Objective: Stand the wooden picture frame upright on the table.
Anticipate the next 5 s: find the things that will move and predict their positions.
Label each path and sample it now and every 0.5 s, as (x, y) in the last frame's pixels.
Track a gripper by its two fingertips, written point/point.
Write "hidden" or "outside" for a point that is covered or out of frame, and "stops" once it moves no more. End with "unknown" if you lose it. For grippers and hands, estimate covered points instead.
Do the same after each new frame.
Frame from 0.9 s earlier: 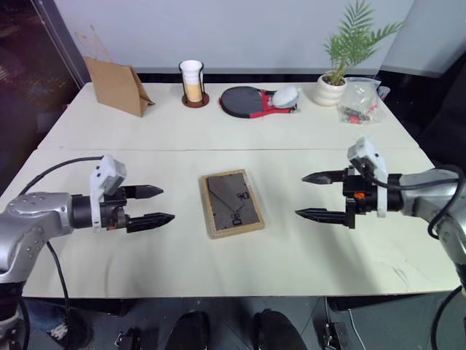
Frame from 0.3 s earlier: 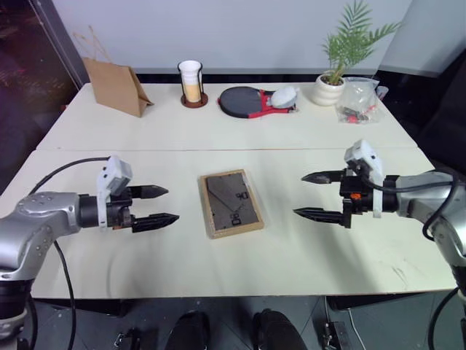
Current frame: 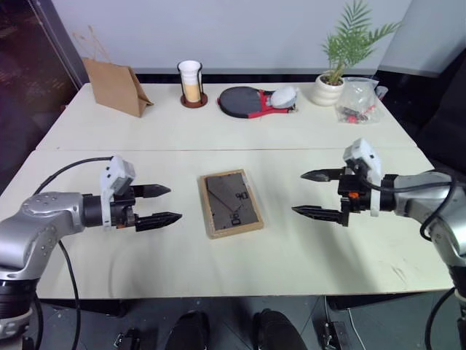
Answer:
wooden picture frame: (232, 203) (232, 203) (232, 203) (220, 205) (219, 206) (219, 206) (214, 204) (214, 199) (220, 179) (224, 177) (222, 183)
left gripper: (171, 190)/(183, 216) (184, 201)/(187, 207) (198, 213)/(200, 215) (191, 220)/(193, 223) (181, 213)/(188, 221) (191, 215)/(200, 213) (199, 216)/(207, 211) (201, 214)/(207, 209) (208, 199)/(213, 194) (212, 199)/(217, 194) (210, 206)/(215, 201)
right gripper: (300, 176)/(291, 208) (289, 185)/(287, 193) (269, 203)/(268, 205) (249, 219)/(248, 222) (266, 217)/(265, 219) (258, 215)/(257, 217) (238, 219)/(238, 221) (247, 215)/(246, 217) (260, 158)/(256, 167) (236, 144)/(225, 165) (219, 149)/(206, 177)

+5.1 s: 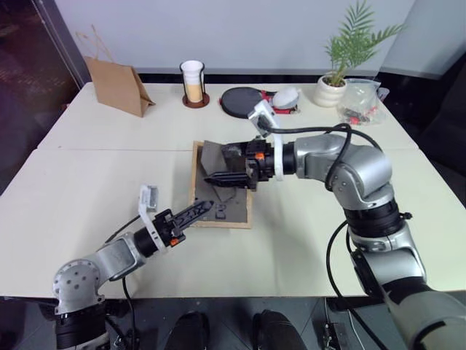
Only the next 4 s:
wooden picture frame: (221, 184) (221, 174) (225, 166) (225, 166) (224, 171) (228, 164) (221, 167) (217, 179) (220, 176)
left gripper: (209, 207)/(214, 202) (209, 197)/(214, 192) (213, 188)/(218, 183) (212, 188)/(217, 183) (208, 198)/(216, 187) (180, 203)/(190, 205) (171, 193)/(185, 200) (169, 190)/(184, 201) (163, 188)/(178, 204)
right gripper: (216, 149)/(204, 179) (251, 134)/(239, 169) (275, 121)/(269, 160) (250, 132)/(250, 153) (229, 145)/(234, 151) (237, 158)/(235, 167) (235, 186)/(226, 199) (252, 193)/(249, 214) (283, 191)/(286, 222)

